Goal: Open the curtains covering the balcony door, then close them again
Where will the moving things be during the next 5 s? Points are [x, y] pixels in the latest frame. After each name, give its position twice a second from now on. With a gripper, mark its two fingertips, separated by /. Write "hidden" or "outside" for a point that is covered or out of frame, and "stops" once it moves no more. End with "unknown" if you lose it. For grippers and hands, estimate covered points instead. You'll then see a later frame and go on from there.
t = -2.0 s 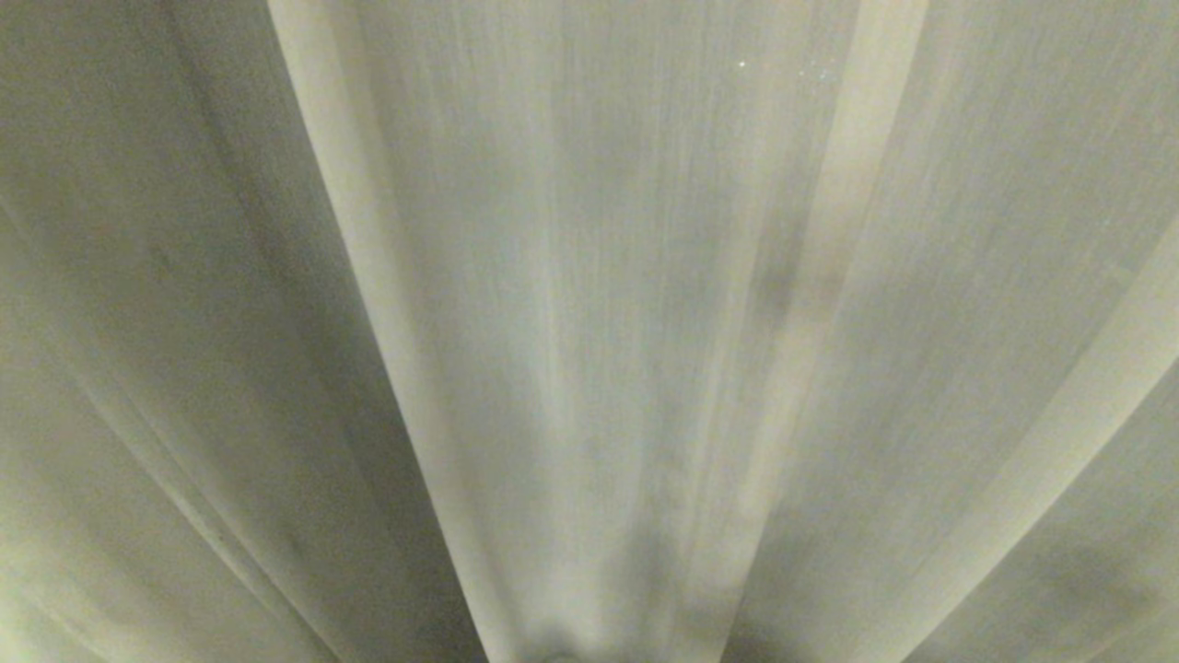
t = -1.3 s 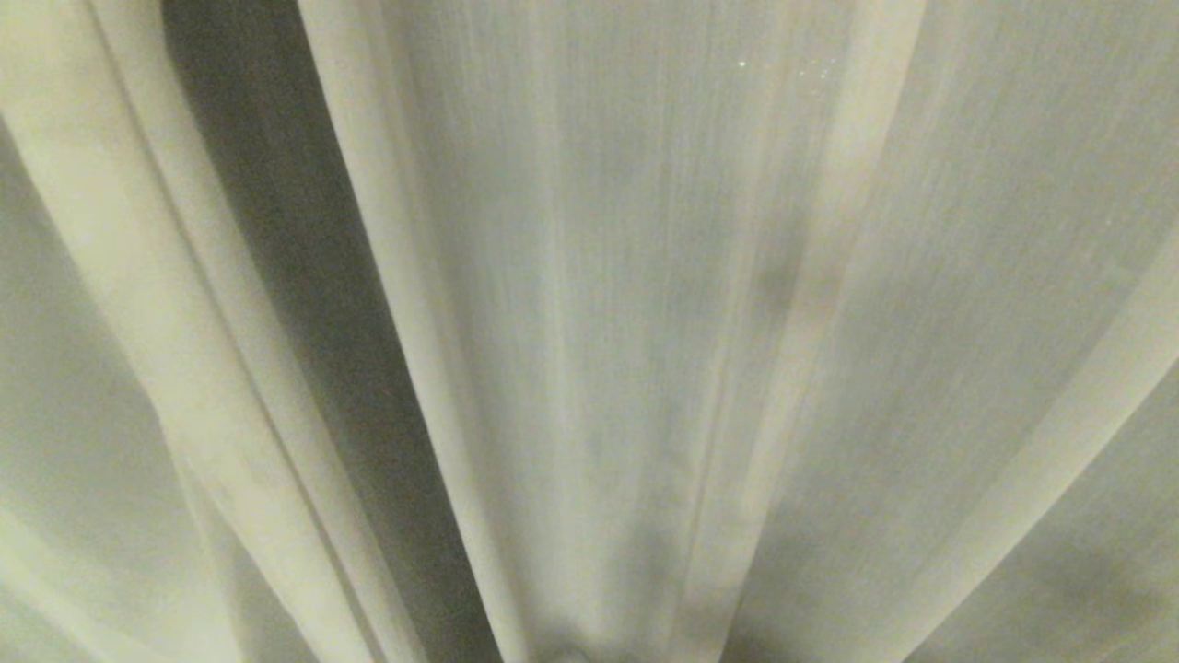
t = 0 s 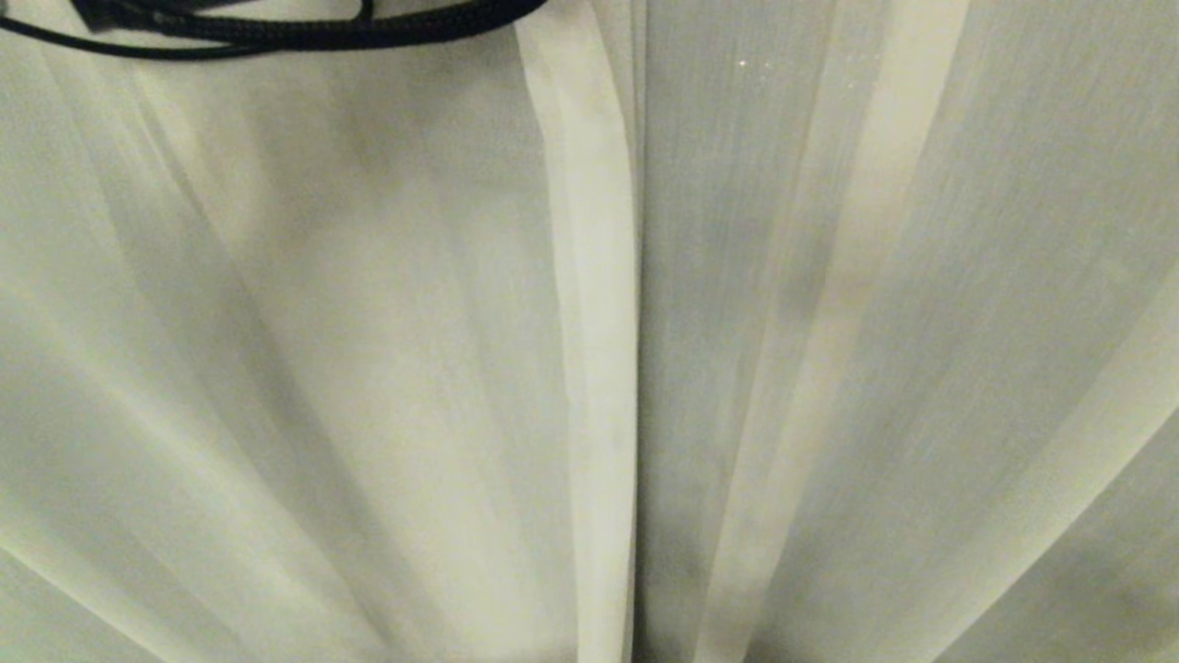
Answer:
left gripper: outside outside [142, 94]/[142, 103] [116, 113]/[118, 124] [88, 122]/[90, 133] [32, 145]/[36, 158] [76, 197]/[77, 206] [65, 343]/[68, 353] [53, 490]/[58, 499] [84, 593]/[90, 602] [39, 615]/[44, 624]

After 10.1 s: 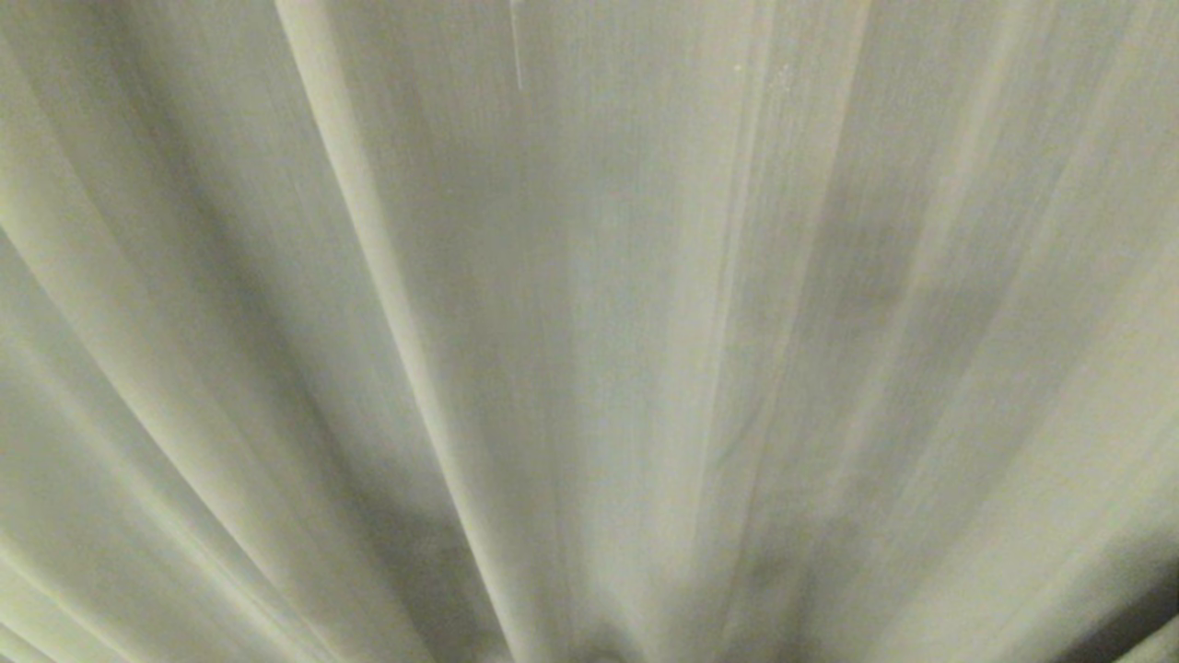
thick beige curtain: [1159, 645] [1159, 645] [1159, 645] [1159, 645] [1159, 645] [1154, 640] [1133, 621] stops

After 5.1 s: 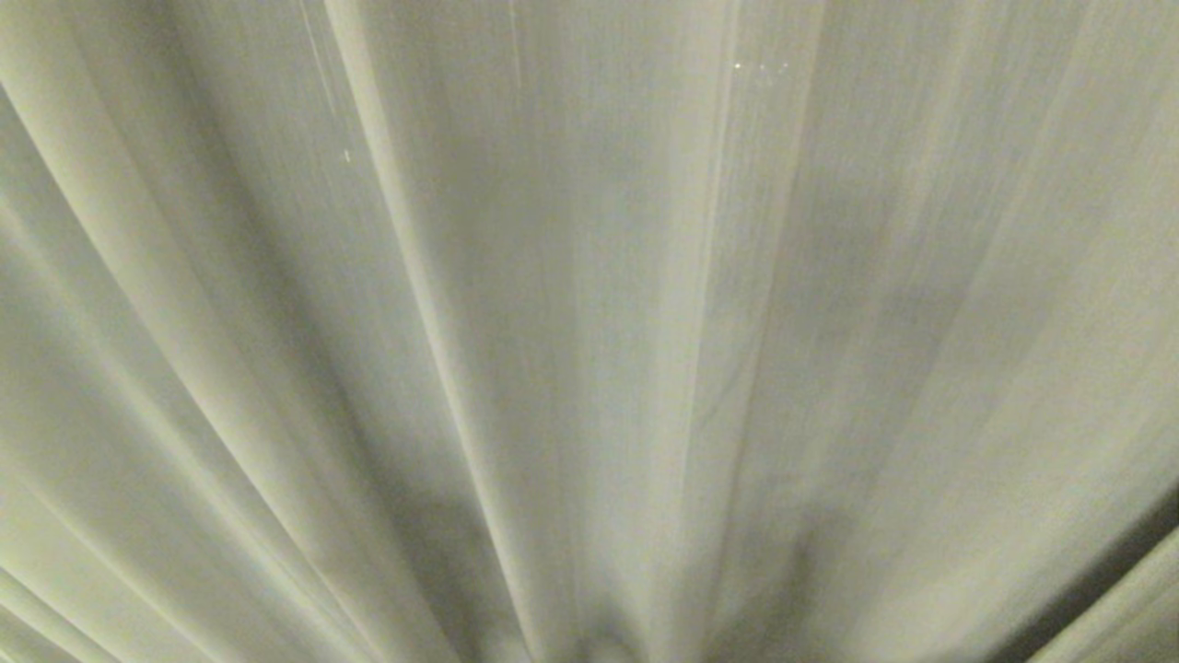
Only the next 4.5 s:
white sheer curtain: [582, 328] [570, 321] [565, 320] [568, 321] [571, 324] [561, 321] [477, 318] [394, 317] [346, 317] [360, 317]
thick beige curtain: [1129, 617] [1098, 581] [1092, 570] [1103, 593] [1136, 626] [1108, 599] [1031, 474] [959, 366] [925, 357] [944, 356]
left gripper: outside outside outside outside outside outside outside [910, 19]/[916, 9] [780, 72]/[785, 52] [793, 126]/[798, 108]

